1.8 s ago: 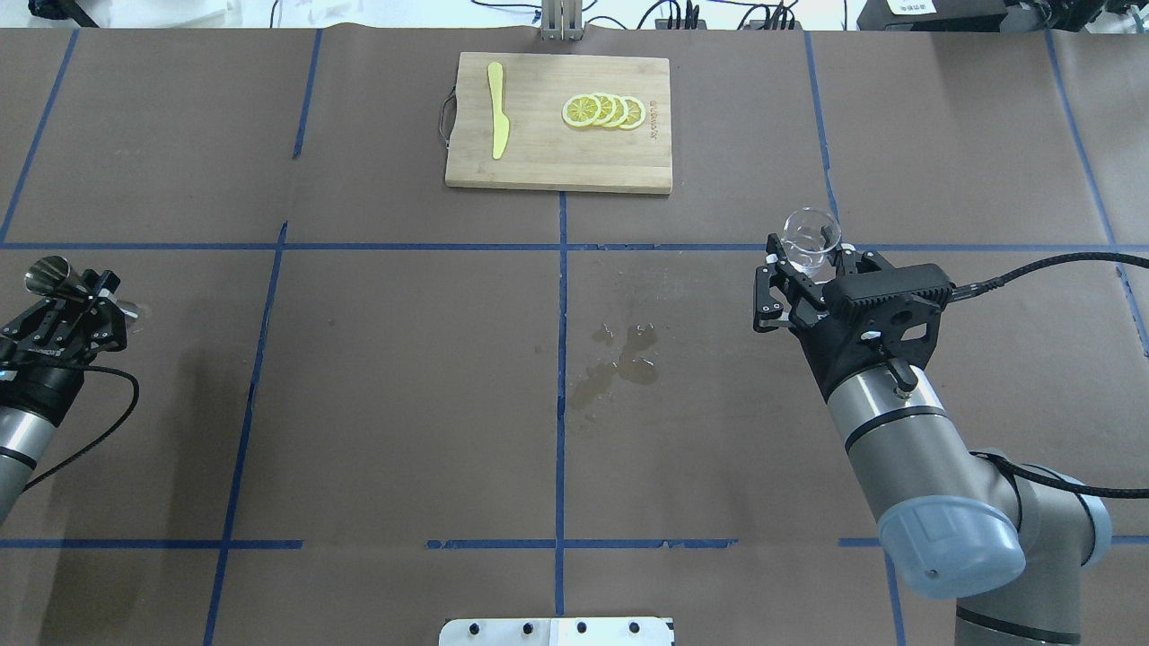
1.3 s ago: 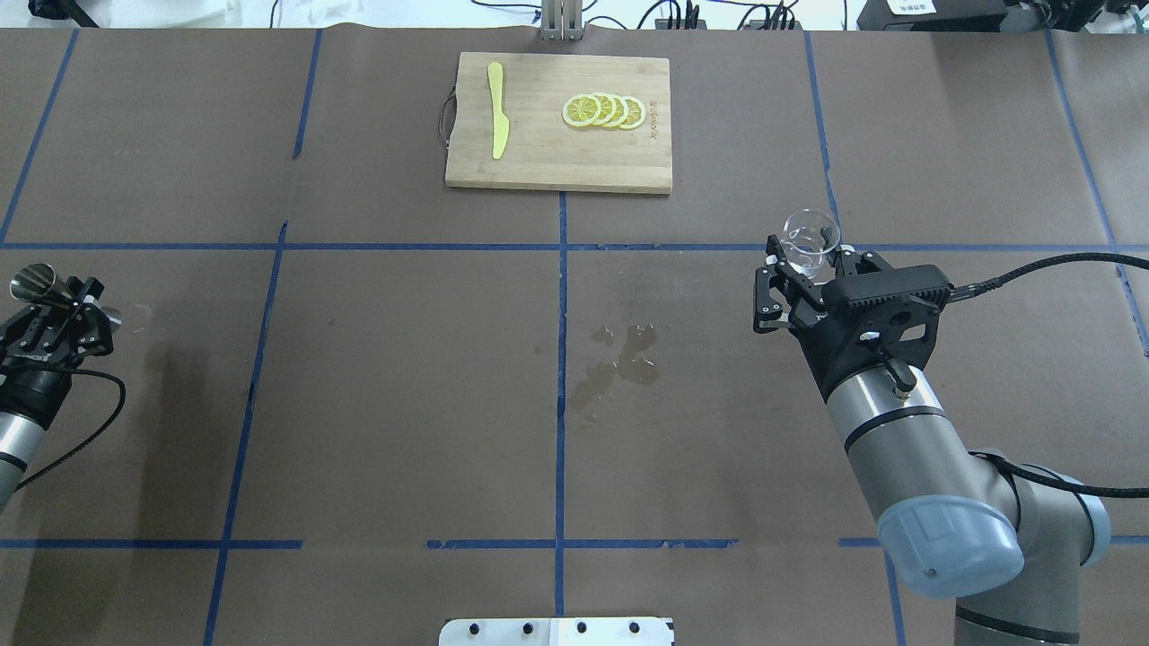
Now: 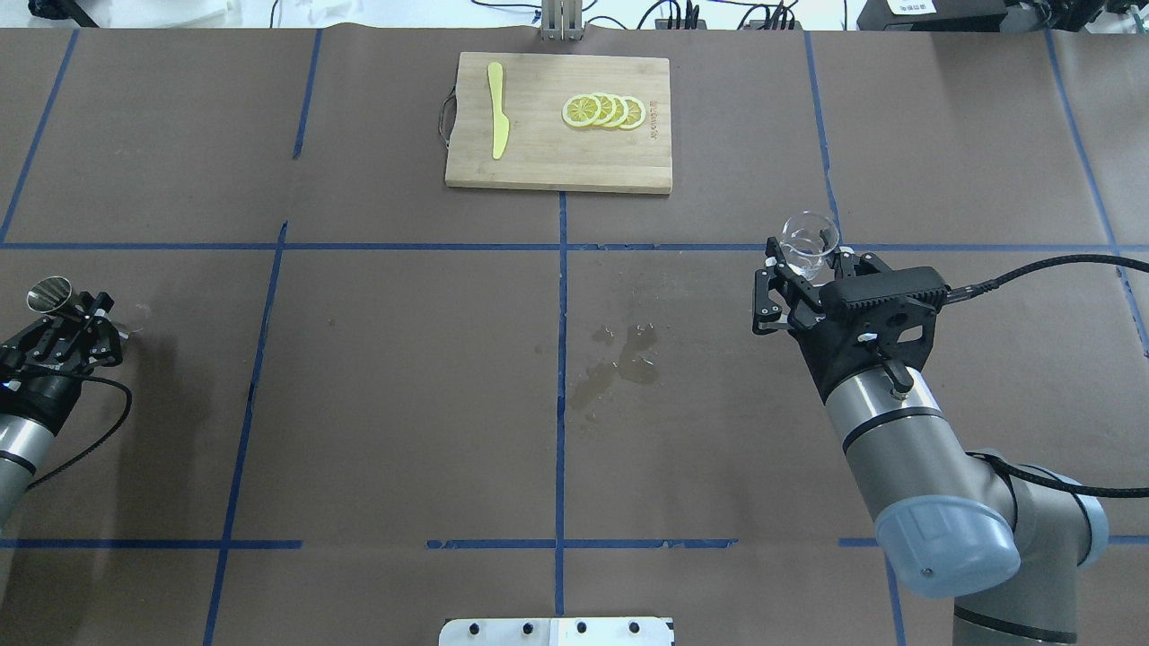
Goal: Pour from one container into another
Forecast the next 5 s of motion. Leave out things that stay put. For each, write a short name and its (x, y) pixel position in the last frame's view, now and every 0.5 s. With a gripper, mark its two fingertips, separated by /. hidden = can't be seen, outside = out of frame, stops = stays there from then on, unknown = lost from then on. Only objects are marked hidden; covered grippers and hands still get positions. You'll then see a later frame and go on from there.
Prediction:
small clear glass cup: (808, 244) (808, 244) (808, 244) (808, 244) (808, 244) (808, 244) (808, 244) (808, 243) (814, 237) (825, 227) (841, 211)
robot's left gripper: (92, 296)/(107, 297) (97, 301)/(112, 301) (102, 304)/(117, 305) (91, 306)/(126, 308) (68, 314)/(134, 318) (50, 337)/(112, 343) (19, 362)/(78, 371) outside outside outside outside
robot's right gripper: (774, 239)/(820, 232) (774, 239)/(820, 232) (774, 239)/(820, 232) (774, 239)/(820, 233) (773, 239)/(819, 232) (772, 238)/(818, 232) (771, 237)/(818, 231) (772, 237)/(818, 231) (778, 238)/(823, 231) (794, 225)/(838, 219) (813, 210)/(855, 205)

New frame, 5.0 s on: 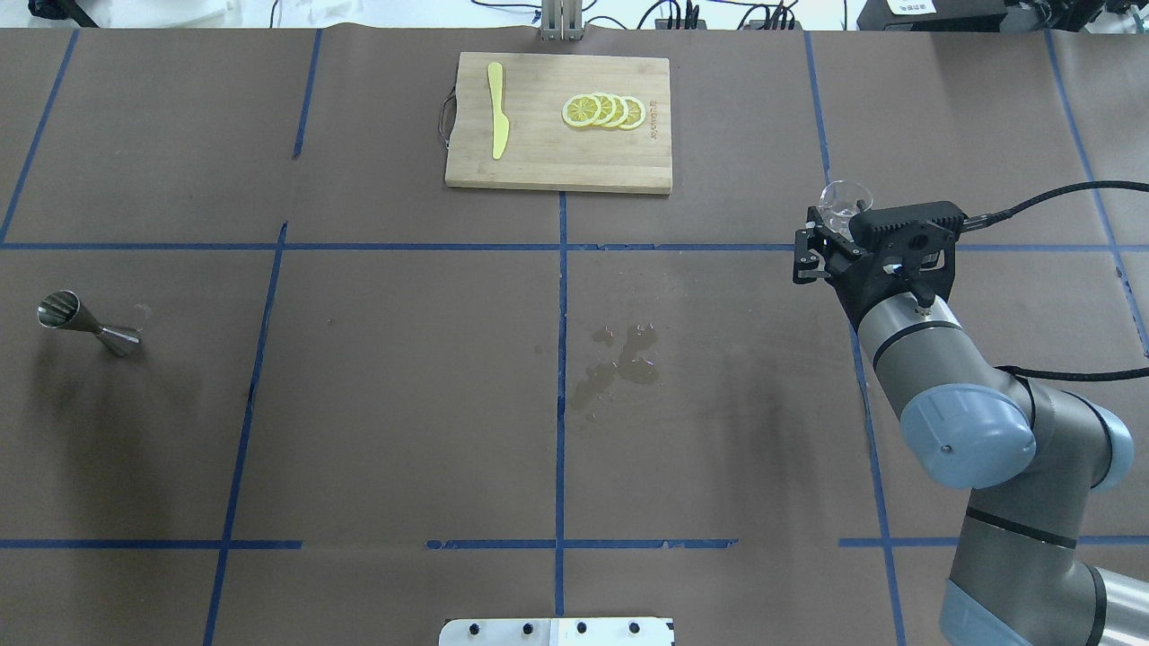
small clear glass cup: (842, 210) (844, 250) (846, 291) (847, 325) (847, 345) (846, 355) (845, 360) stops
robot's right gripper: (814, 210)/(856, 205) (817, 218)/(855, 214) (815, 262)/(852, 260) (816, 315)/(853, 312) (819, 335)/(854, 331) (819, 344)/(854, 340) (820, 349)/(855, 345) (811, 357)/(865, 351) (803, 370)/(868, 362) (821, 393)/(887, 383) (882, 383)/(950, 372)

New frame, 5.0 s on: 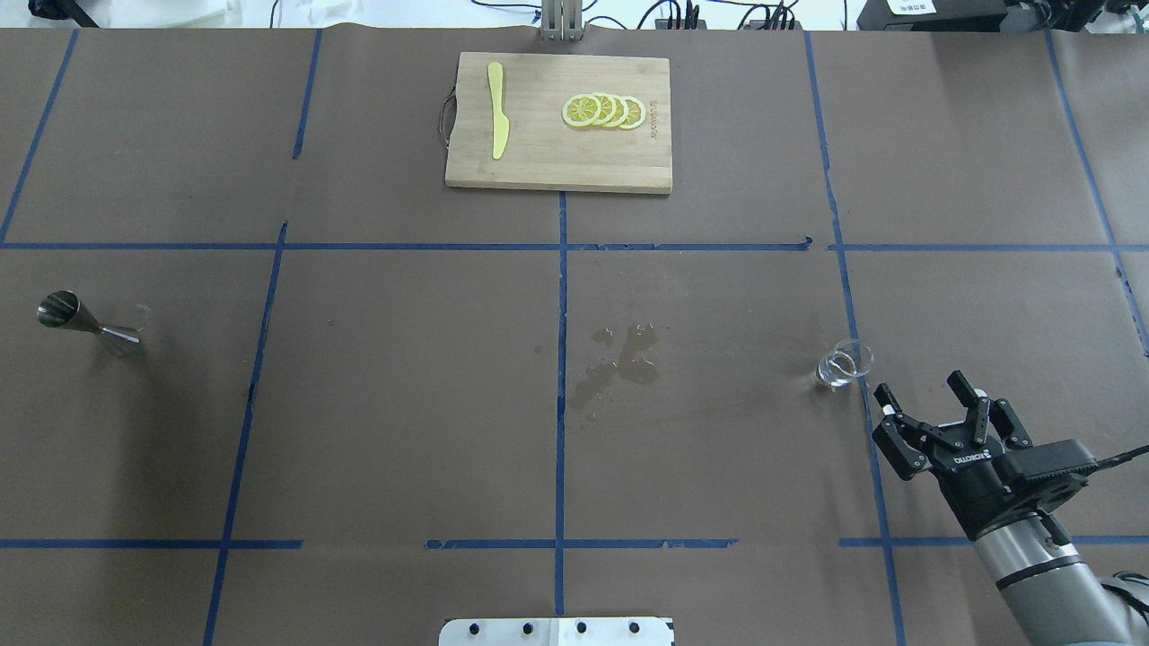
robot's right gripper: (884, 381)/(953, 370) (926, 309)/(996, 297) (964, 193)/(1037, 182) (1094, 148)/outside outside outside outside outside outside outside outside

